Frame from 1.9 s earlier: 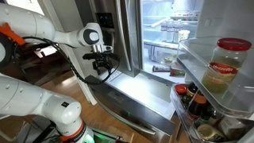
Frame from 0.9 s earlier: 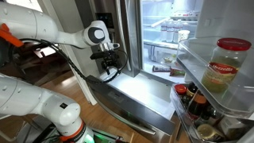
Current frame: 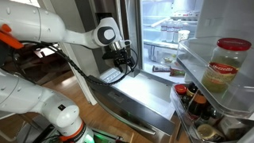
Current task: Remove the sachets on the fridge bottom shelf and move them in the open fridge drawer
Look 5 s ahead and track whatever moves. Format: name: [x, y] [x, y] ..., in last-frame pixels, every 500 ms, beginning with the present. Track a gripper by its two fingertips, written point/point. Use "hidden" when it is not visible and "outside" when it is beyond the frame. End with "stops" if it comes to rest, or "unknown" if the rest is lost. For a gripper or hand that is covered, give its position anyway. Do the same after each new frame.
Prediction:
gripper: [133, 71]/[123, 72] [148, 68]/[137, 68] [157, 69]/[147, 68] [159, 67]/[149, 67] [163, 66]/[153, 67] [167, 68]/[158, 68] [172, 69]/[162, 68] [175, 69]/[166, 69] [177, 70]/[168, 69] [178, 71]/[172, 70] [176, 71]/[175, 71]

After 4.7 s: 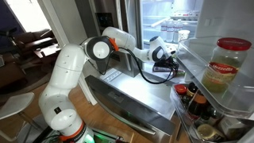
green and red sachet: [178, 73] [178, 73] [176, 73] [165, 78] [151, 91] [150, 102] stops
gripper: [177, 71]/[173, 71] [176, 71]/[175, 71] [173, 70]/[173, 70] [160, 71]/[159, 70] [154, 71]/[151, 70] [160, 67]/[153, 64] [164, 68]/[157, 64] [166, 69]/[159, 65] [166, 69]/[160, 65] [166, 72]/[160, 67] [166, 75]/[162, 73]

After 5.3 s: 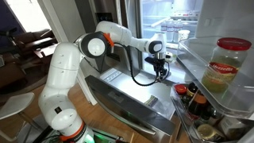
dark brown and silver sachet: [163, 77] [161, 91] [159, 103] stops
gripper: [162, 79]/[158, 77] [156, 84]/[153, 82] [156, 85]/[148, 82] [156, 85]/[146, 82] [157, 96]/[146, 91] [149, 100]/[137, 94] [148, 99]/[137, 94] [143, 104]/[131, 99] [138, 111]/[126, 105] [135, 117]/[123, 111] [138, 122]/[125, 116]

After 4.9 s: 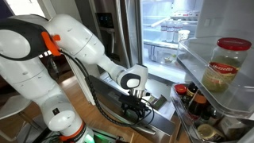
stainless steel fridge drawer: [133, 101] [133, 101] [133, 100] [135, 98] [137, 95] [139, 92] [141, 89] stops
gripper: [137, 122]/[125, 116] [138, 123]/[126, 117] [139, 121]/[128, 116] [143, 116]/[133, 111] [147, 107]/[137, 103] [149, 98]/[139, 95] [150, 102]/[140, 99] [147, 103]/[137, 100] [144, 98]/[134, 95] [141, 86]/[129, 83] [135, 71]/[125, 69]

